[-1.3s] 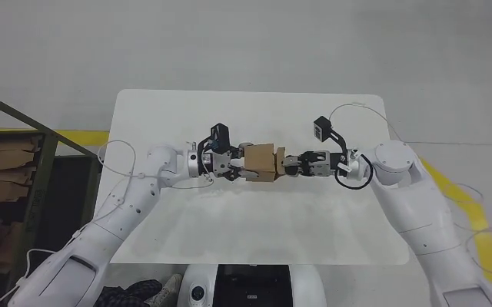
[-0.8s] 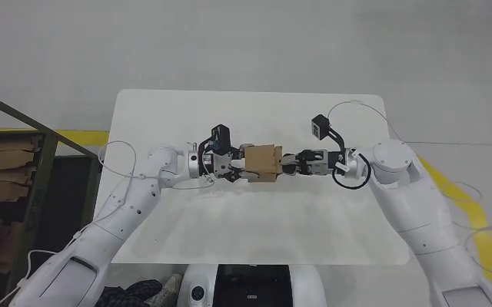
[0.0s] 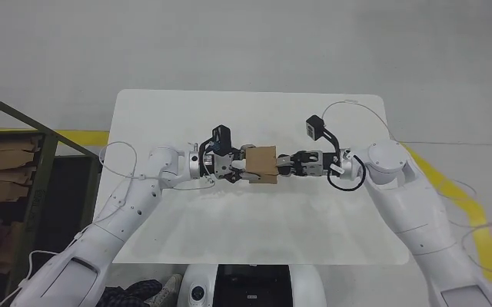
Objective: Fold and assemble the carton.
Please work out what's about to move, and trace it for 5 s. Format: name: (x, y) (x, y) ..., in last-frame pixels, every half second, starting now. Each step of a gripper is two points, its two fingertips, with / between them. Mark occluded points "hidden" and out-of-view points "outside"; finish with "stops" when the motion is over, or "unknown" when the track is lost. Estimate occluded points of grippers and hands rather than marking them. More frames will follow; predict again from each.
brown cardboard carton: (261, 165) (260, 162) (260, 162) (258, 162) (254, 163) (249, 164) stops
robot's left gripper: (256, 150)/(260, 177) (254, 148)/(258, 175) (254, 148)/(258, 175) (254, 149)/(258, 175) (247, 151)/(253, 175) (237, 144)/(247, 182) (228, 131)/(239, 169) (186, 94)/(207, 128) (144, 80)/(174, 105) (123, 80)/(155, 102) (123, 80)/(155, 102)
robot's right gripper: (274, 163)/(274, 164) (279, 158)/(280, 166) (280, 166)/(280, 166) (273, 168)/(273, 169) (291, 160)/(291, 161) (292, 164)/(292, 164) (314, 136)/(314, 136) (357, 106)/(357, 106) (385, 91)/(382, 94) (403, 86)/(393, 100) (409, 85)/(394, 106)

